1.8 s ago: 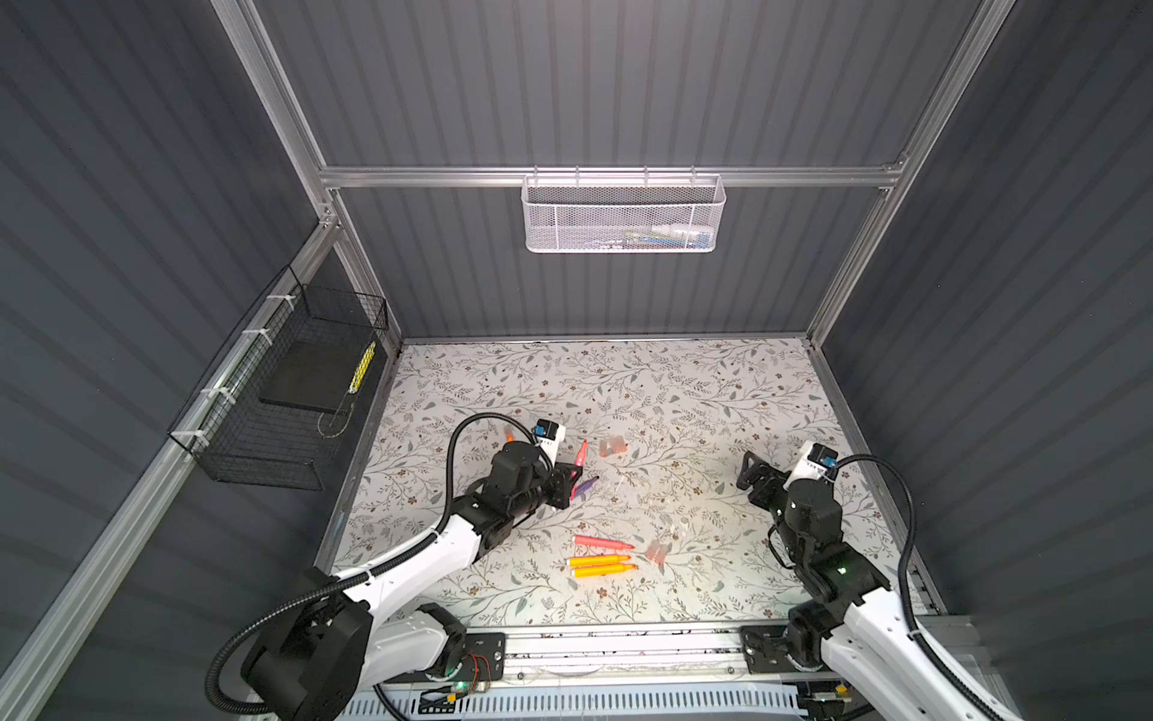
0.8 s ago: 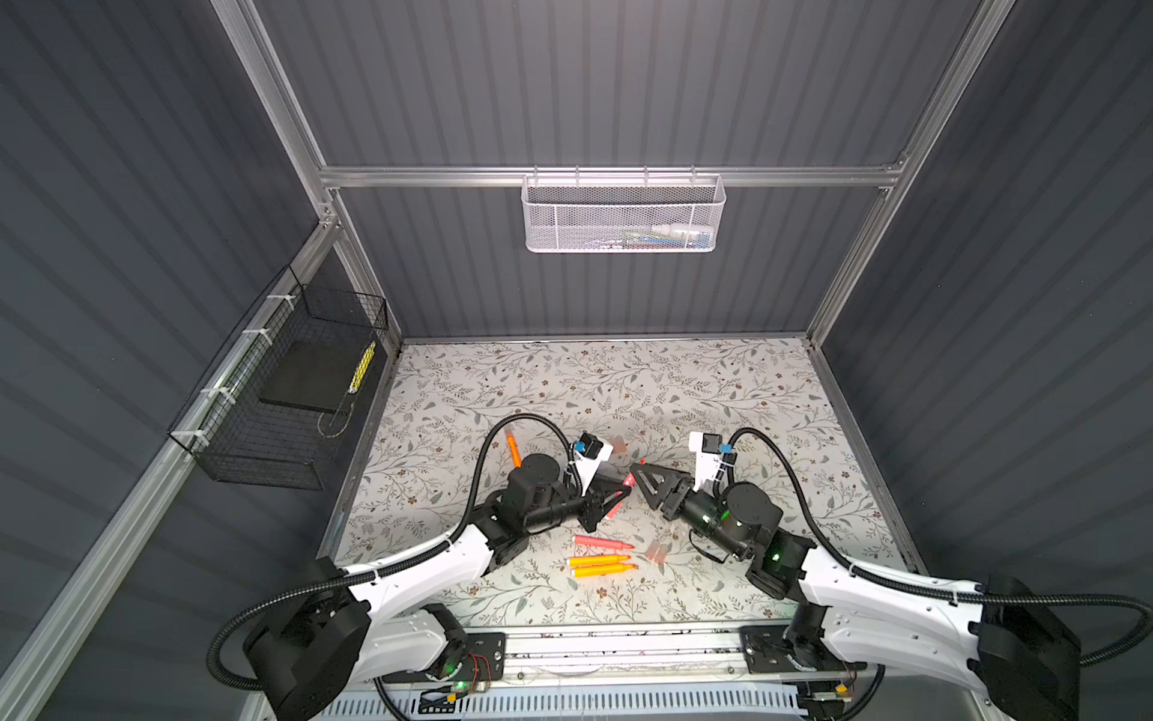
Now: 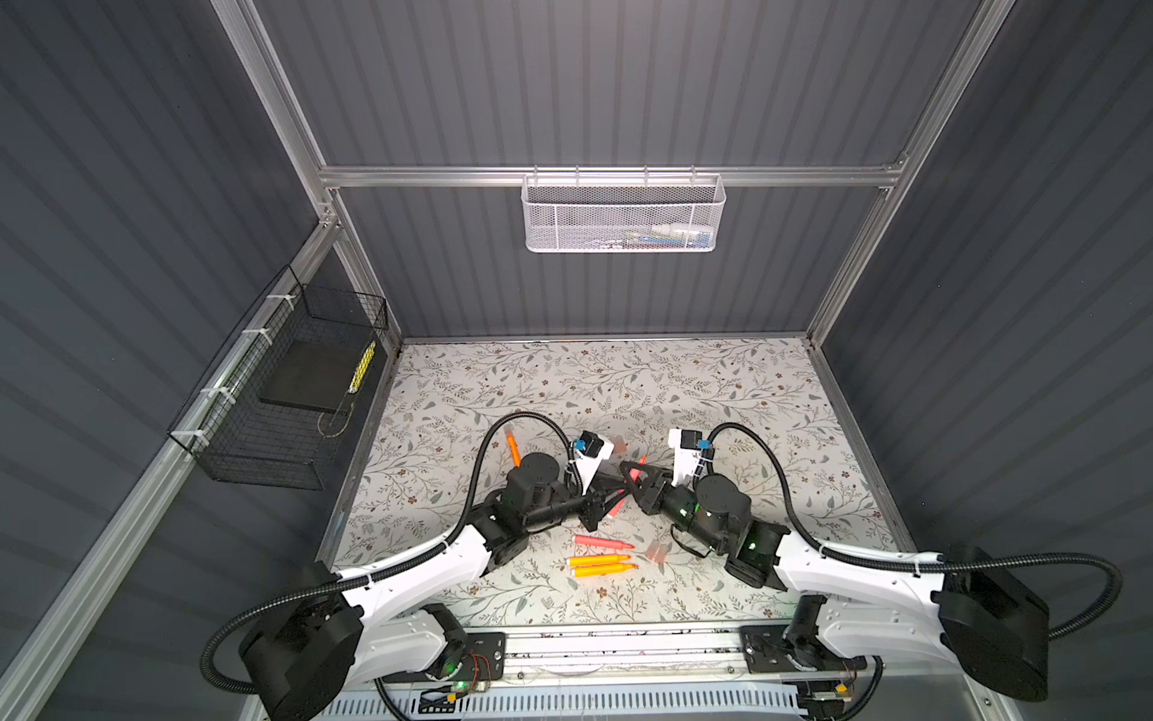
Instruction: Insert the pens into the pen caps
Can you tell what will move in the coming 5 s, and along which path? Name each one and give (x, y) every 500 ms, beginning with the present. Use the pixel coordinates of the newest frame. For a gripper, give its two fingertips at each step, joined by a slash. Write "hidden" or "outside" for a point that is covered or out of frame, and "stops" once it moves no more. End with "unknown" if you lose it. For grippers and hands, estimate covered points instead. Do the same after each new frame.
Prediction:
pink pen: (622, 492) (618, 490) (612, 486) (598, 475) (577, 466) (558, 469) (555, 471) (555, 472) (556, 475) (571, 483) (593, 487)
robot's left gripper: (628, 485)/(632, 489) (623, 478)/(633, 489) (621, 478)/(632, 490) (619, 479)/(623, 483) (563, 461)/(569, 463) (569, 480)/(574, 482) (568, 481)/(574, 483) (569, 482)/(574, 484) (568, 484)/(573, 486) (584, 495)/(589, 498) (606, 496)/(610, 499)
robot's right gripper: (620, 464)/(626, 465) (623, 459)/(627, 460) (607, 455)/(611, 455) (600, 455)/(607, 455) (653, 445)/(670, 449) (662, 518)/(679, 521) (659, 548)/(674, 548) (662, 555)/(674, 554) (660, 550)/(668, 549) (682, 533)/(689, 534) (700, 475)/(705, 477)

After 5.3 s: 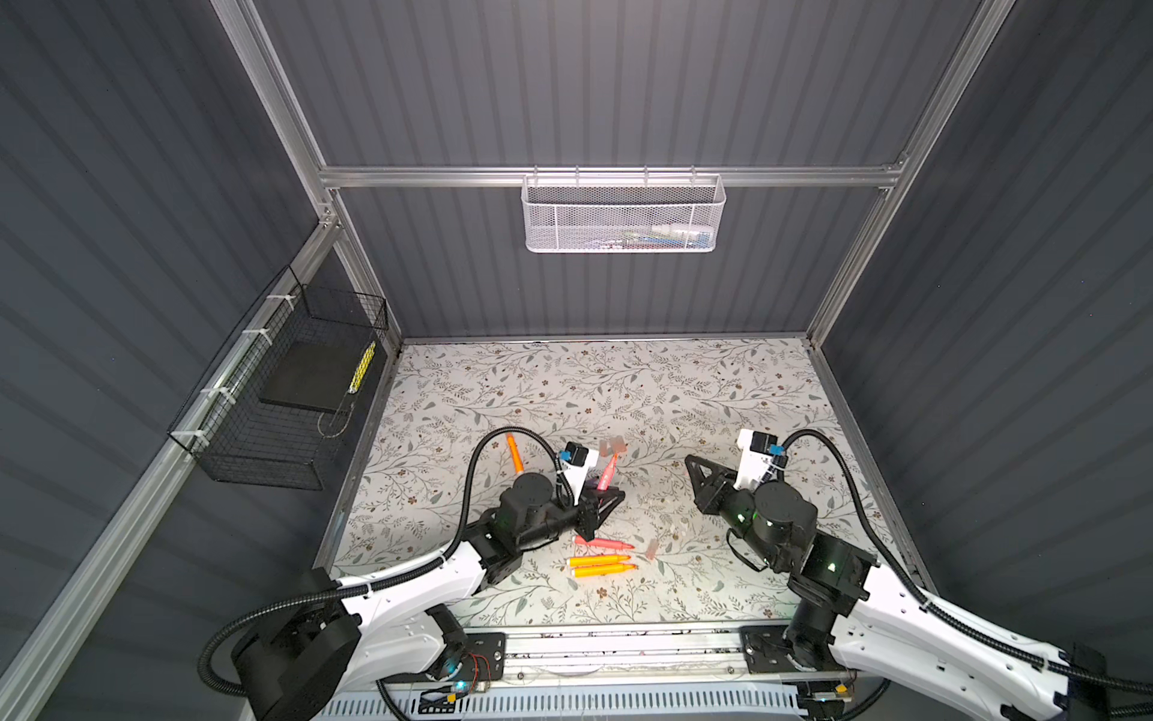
translucent pink pen cap: hidden hidden hidden (632, 440) (628, 443) (624, 447) (622, 451) (622, 451) (622, 451) (625, 463) (623, 470)
robot's right gripper: (688, 457)/(693, 458) (669, 442)/(674, 443) (643, 442)/(647, 442) (635, 434)/(639, 434) (627, 432)/(631, 433) (620, 434)/(624, 435) (622, 445)/(625, 445) (621, 448)/(624, 448) (643, 455)/(657, 454) (631, 440)/(645, 439) (617, 447)/(629, 446)

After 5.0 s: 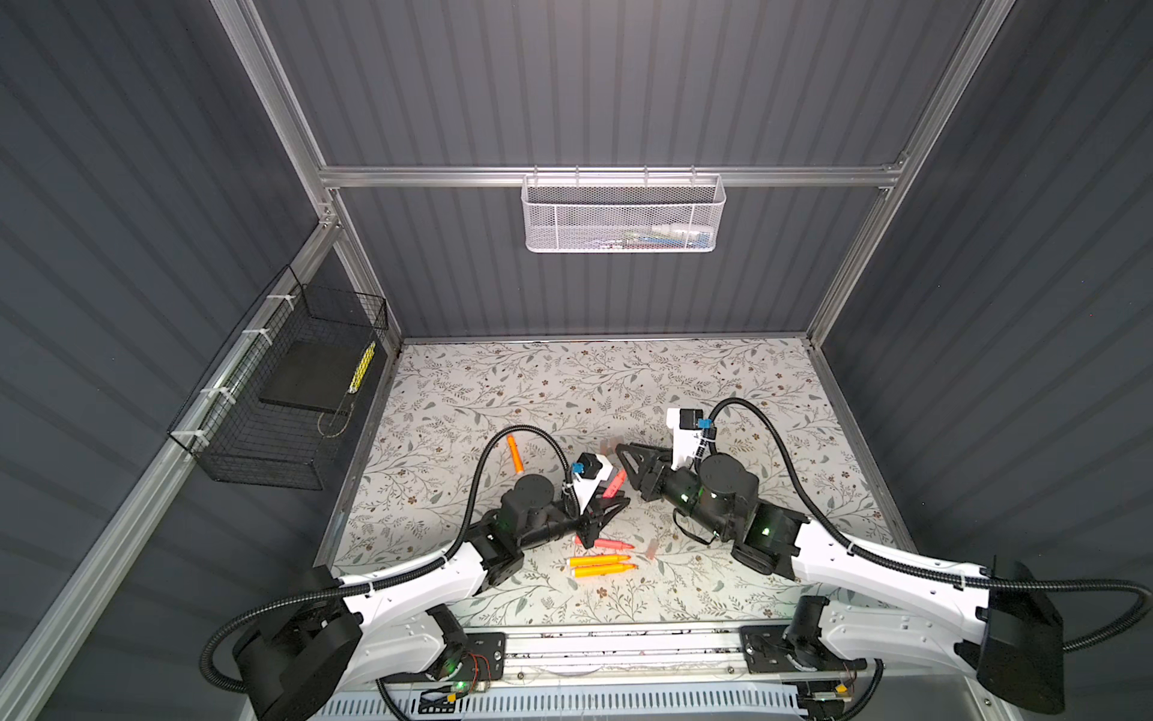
pink pen: (611, 490) (612, 488) (618, 476) (618, 472) (611, 470) (603, 467) (575, 436) (550, 456) hidden hidden (542, 460)
translucent pink pen cap: (623, 470) (623, 470) (629, 460) (629, 458) (621, 455) (612, 452) (582, 420) (555, 442) hidden hidden hidden
robot's left gripper: (625, 496)/(629, 501) (627, 491)/(631, 496) (629, 475)/(634, 480) (626, 472)/(630, 477) (627, 478)/(630, 483) (613, 468)/(617, 473) (588, 448)/(593, 451) (554, 464)/(559, 464) (545, 463)/(551, 464) (539, 452)/(546, 452) (530, 441)/(549, 439)
robot's right gripper: (617, 447)/(629, 446) (618, 448)/(623, 448) (624, 436)/(629, 435) (626, 436)/(631, 436) (623, 440)/(627, 439) (610, 434)/(614, 434) (610, 463)/(621, 463) (650, 486)/(669, 489) (646, 492)/(665, 495) (647, 488)/(666, 491) (650, 483)/(669, 487)

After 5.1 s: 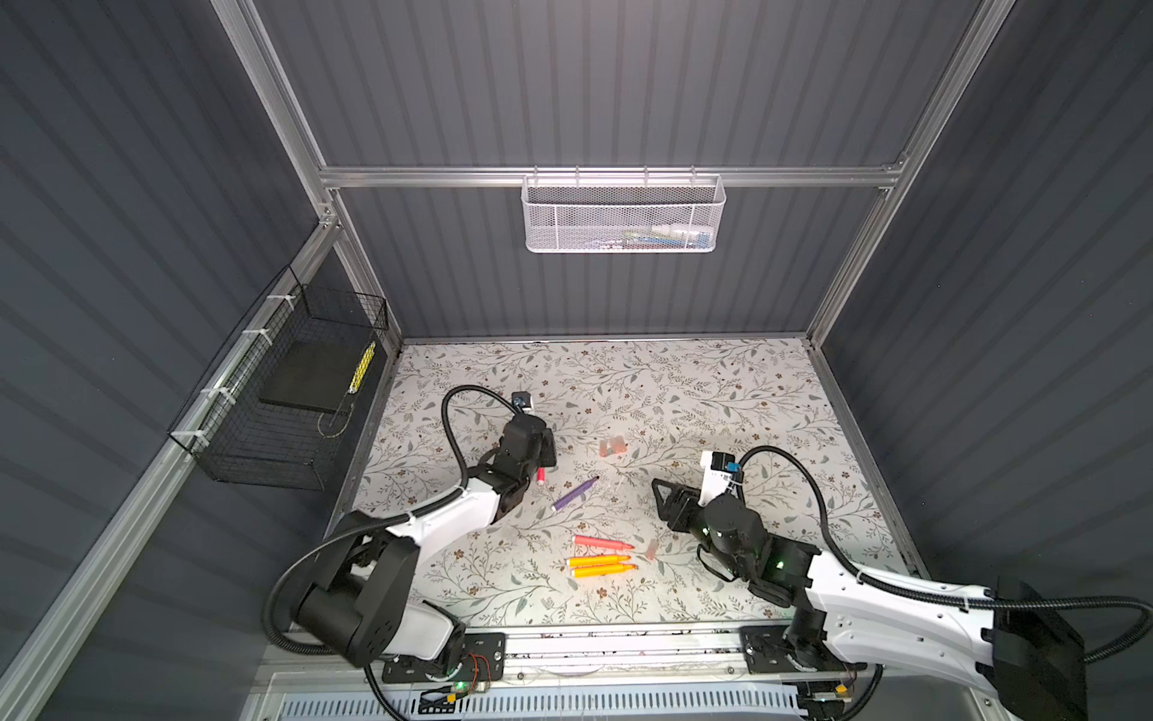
purple pen: (575, 492) (575, 492) (575, 492) (575, 492) (575, 492) (575, 492) hidden hidden (595, 472) (613, 473) (614, 477)
robot's left gripper: (528, 433)/(548, 432) (536, 452)/(557, 454) (556, 491)/(575, 496) (553, 499)/(574, 505) (554, 498)/(576, 505) (561, 499)/(572, 502) (563, 498)/(574, 502) (569, 499)/(574, 500) (593, 480)/(598, 482) (610, 479)/(615, 482) (613, 482)/(618, 485)
robot's right gripper: (653, 480)/(673, 485) (734, 447)/(758, 459) (763, 457)/(789, 472) (761, 453)/(786, 468) (759, 452)/(784, 466) (760, 452)/(784, 466) (759, 452)/(784, 466) (758, 453)/(779, 465) (670, 467)/(685, 472) (622, 452)/(636, 455) (615, 450)/(627, 453)

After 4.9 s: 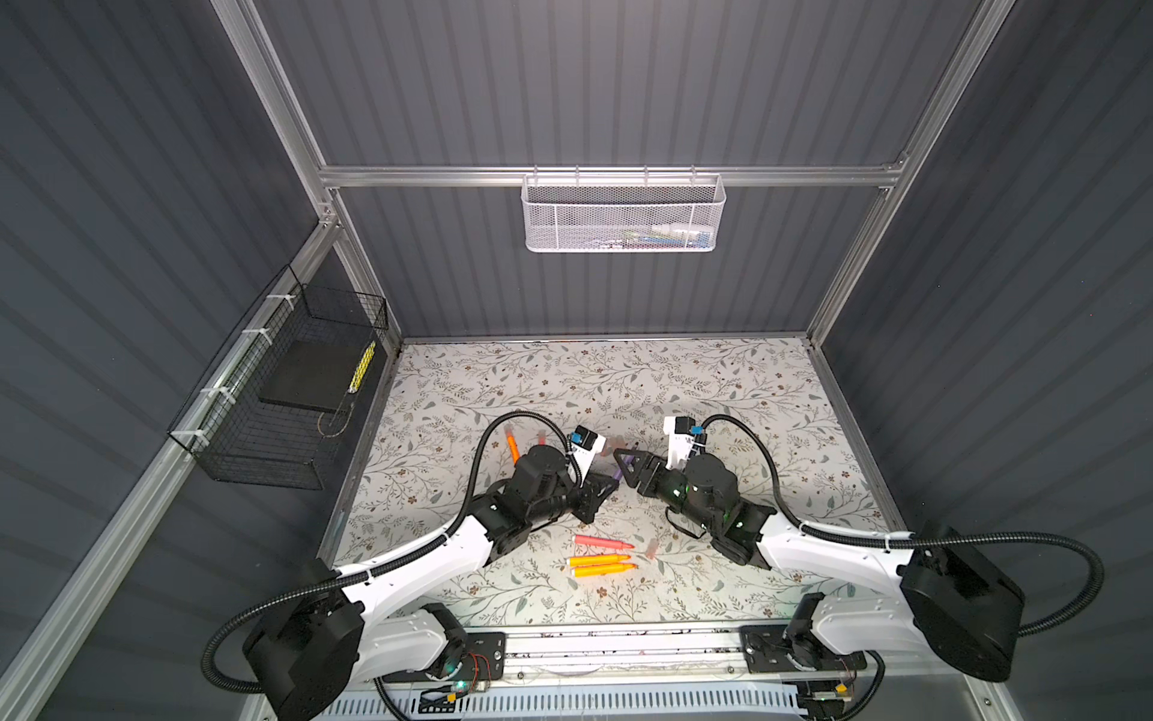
purple pen: (614, 478) (614, 475) (605, 476) (601, 475) (600, 474) (560, 461) (559, 470) stops
robot's left gripper: (613, 482)/(617, 484) (615, 481)/(619, 483) (614, 476)/(624, 483) (614, 478)/(623, 484) (614, 478)/(619, 481) (570, 474)/(575, 475) (567, 483)/(572, 485) (568, 489)/(574, 490) stops
robot's right gripper: (615, 452)/(628, 455) (618, 448)/(622, 449) (608, 449)/(612, 450) (601, 449)/(604, 450) (599, 448)/(605, 451) (642, 444)/(658, 450) (652, 512)/(671, 514) (643, 539)/(662, 538) (649, 550)/(667, 548) (650, 543)/(665, 541) (655, 542)/(662, 541)

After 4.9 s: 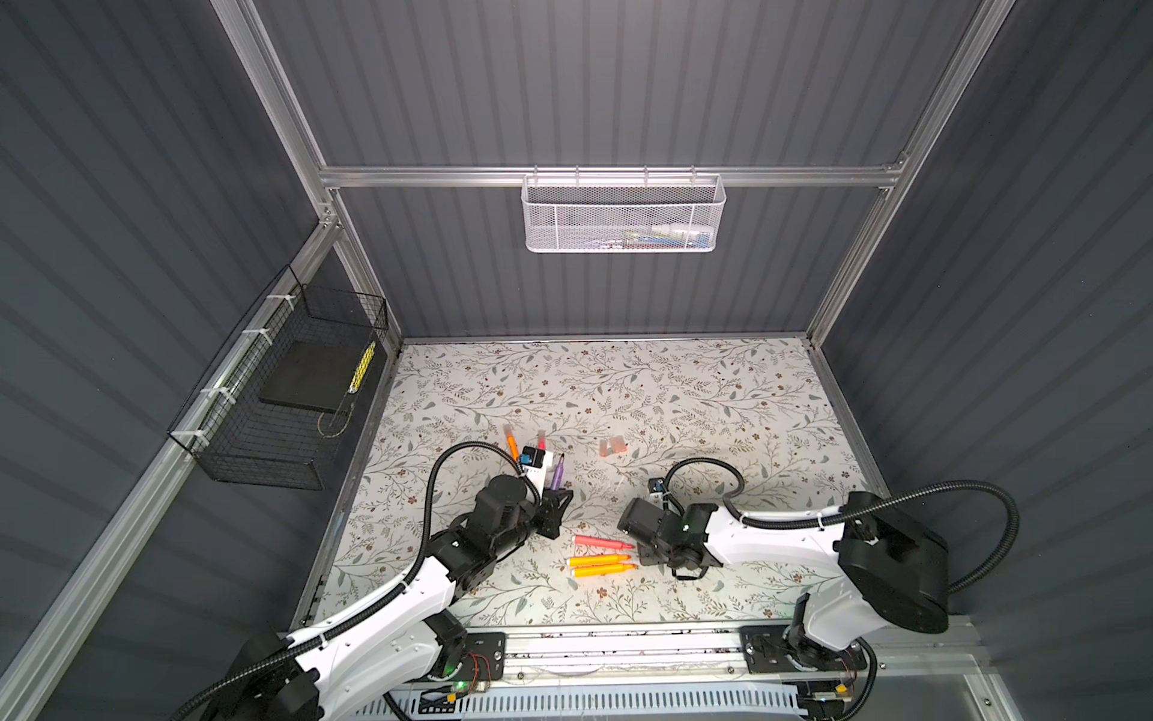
purple pen: (559, 479) (571, 479) (609, 479) (627, 483) (629, 482) (630, 480) (629, 478) (630, 475) (627, 463) (630, 483) (629, 492)
translucent pink pen cap: hidden hidden hidden (659, 442) (650, 443) (643, 445) (640, 447) (641, 448) (636, 436) (643, 461) (642, 472)
robot's left gripper: (567, 493)/(572, 494) (583, 493)/(587, 495) (620, 493)/(625, 495) (645, 496)/(649, 499) (645, 494)/(649, 497) (644, 492)/(648, 495) (644, 487)/(649, 490) (647, 488)/(651, 491) (647, 473)/(650, 476) (647, 496)/(651, 501) (641, 500)/(645, 505)
robot's right gripper: (652, 541)/(659, 541) (677, 481)/(683, 483) (690, 437)/(694, 438) (656, 429)/(659, 430) (650, 429)/(652, 430) (646, 433)/(649, 434) (640, 438)/(643, 439) (644, 443)/(646, 443) (653, 457)/(662, 456) (659, 447)/(670, 443) (637, 451)/(647, 449)

